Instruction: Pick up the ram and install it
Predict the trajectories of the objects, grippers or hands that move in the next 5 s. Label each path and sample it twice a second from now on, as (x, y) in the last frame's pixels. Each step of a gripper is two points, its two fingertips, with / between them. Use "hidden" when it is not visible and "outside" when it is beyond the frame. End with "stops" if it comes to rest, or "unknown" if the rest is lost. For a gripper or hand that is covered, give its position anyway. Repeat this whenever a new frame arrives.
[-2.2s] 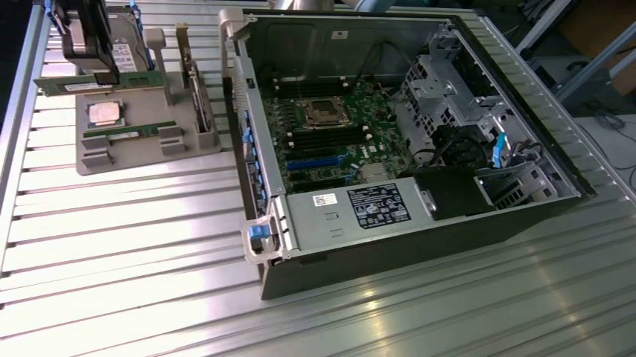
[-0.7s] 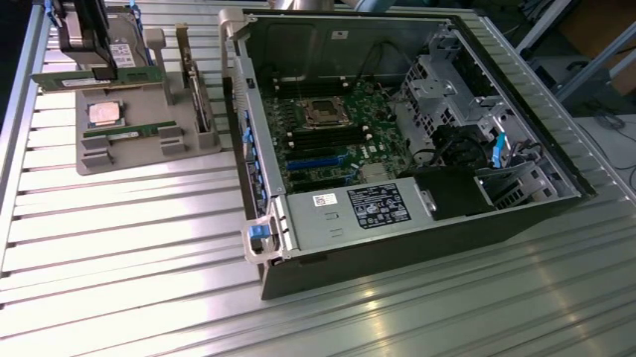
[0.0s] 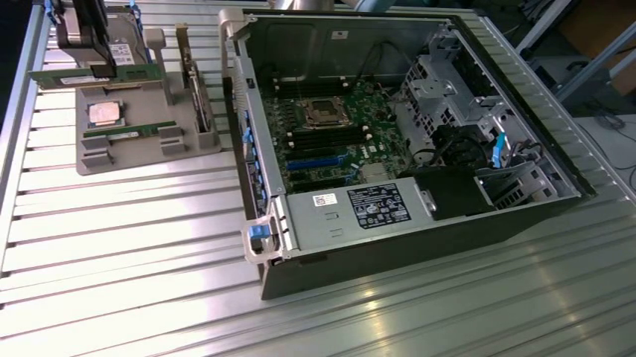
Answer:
green RAM stick: (99, 76) (98, 75) (97, 74) (96, 73) (96, 71) (95, 70) (94, 68) (94, 67) (93, 65) (92, 63) (90, 60)
gripper: (116, 117)/(115, 118) (115, 116)/(114, 117) (114, 115)/(114, 116) (114, 114)/(113, 115) (113, 112)/(113, 114) (113, 111)/(112, 113) (112, 110)/(112, 112) (112, 109)/(111, 110) (111, 107)/(110, 108) stops

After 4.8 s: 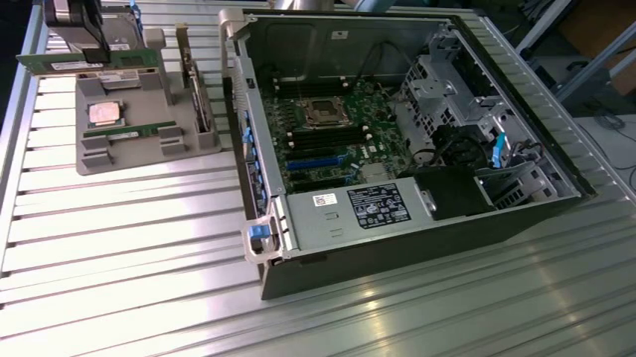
green RAM stick: (91, 61) (90, 59) (89, 58) (87, 55) (85, 52) (85, 50) (86, 50) (100, 49) (112, 49) (123, 49) (133, 49)
gripper: (110, 104)/(109, 105) (109, 102)/(108, 104) (108, 101)/(108, 102) (107, 99)/(107, 100) (106, 95)/(105, 97) (105, 93)/(104, 94) (106, 93)/(105, 94) (114, 93)/(113, 95) (124, 94)/(123, 95) (135, 94)/(134, 96) (142, 95)/(141, 96)

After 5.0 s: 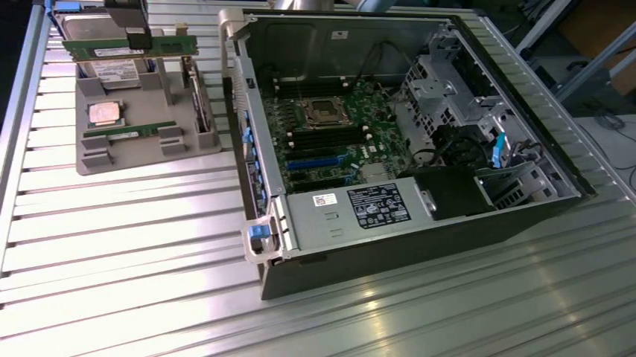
green RAM stick: (133, 49) (145, 48) (156, 48) (165, 48) (174, 48) (182, 48) (188, 48) (192, 48) (196, 48) (202, 48) (207, 48)
gripper: (142, 95)/(141, 96) (150, 95)/(150, 96) (158, 95)/(157, 96) (165, 96)/(164, 97) (170, 96)/(170, 97) (178, 96)/(178, 97) (183, 96)/(183, 98) (188, 96)/(187, 98) (191, 97)/(191, 98) (196, 97)/(195, 98) (199, 97)/(199, 98)

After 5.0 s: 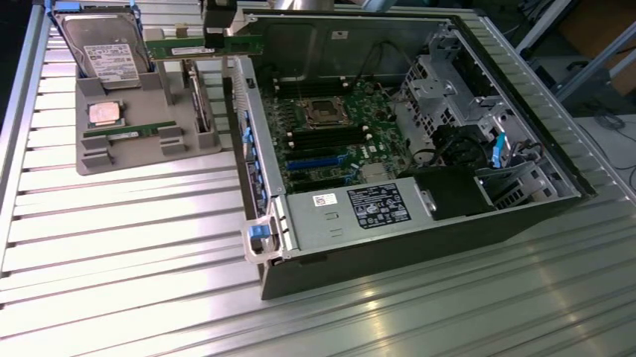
green RAM stick: (207, 48) (213, 47) (219, 47) (226, 47) (232, 47) (238, 47) (245, 47) (251, 47) (257, 47) (262, 47) (267, 47)
gripper: (199, 97)/(199, 98) (206, 97)/(206, 99) (211, 98)/(210, 99) (216, 98)/(216, 99) (222, 98)/(222, 99) (228, 98)/(228, 100) (234, 98)/(234, 100) (240, 99)/(240, 100) (246, 99)/(245, 100) (250, 99)/(250, 101) (255, 99)/(255, 101)

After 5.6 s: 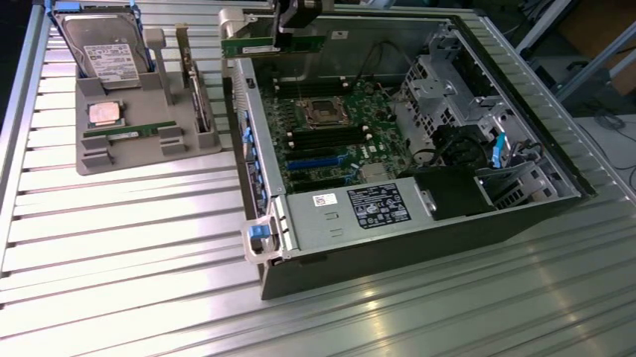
green RAM stick: (273, 47) (278, 46) (283, 46) (290, 46) (296, 46) (303, 46) (309, 46) (315, 46) (321, 46) (327, 46) (333, 46)
gripper: (261, 100)/(261, 101) (265, 100)/(265, 101) (270, 100)/(270, 101) (275, 100)/(275, 102) (282, 101)/(282, 102) (286, 101)/(286, 102) (295, 101)/(295, 103) (300, 101)/(300, 103) (306, 102)/(306, 103) (313, 102)/(313, 103) (320, 102)/(320, 104)

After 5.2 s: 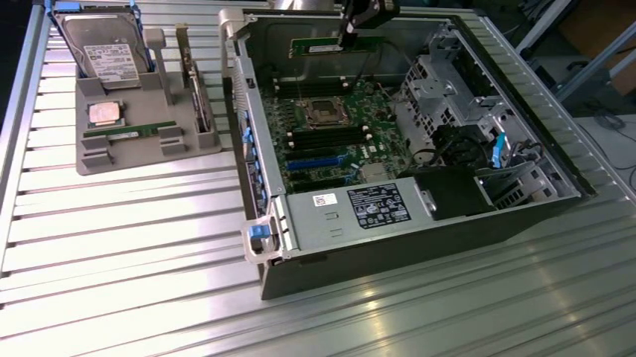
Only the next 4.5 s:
green RAM stick: (336, 46) (344, 46) (352, 46) (361, 46) (370, 46) (380, 46) (380, 46) (380, 47) (379, 50) (379, 53)
gripper: (323, 103)/(323, 104) (329, 103)/(329, 104) (338, 103)/(339, 105) (350, 104)/(350, 105) (360, 104)/(360, 106) (370, 105)/(371, 106) (372, 105)/(373, 106) (372, 105)/(372, 106) (371, 108)/(372, 109) (370, 114)/(370, 116)

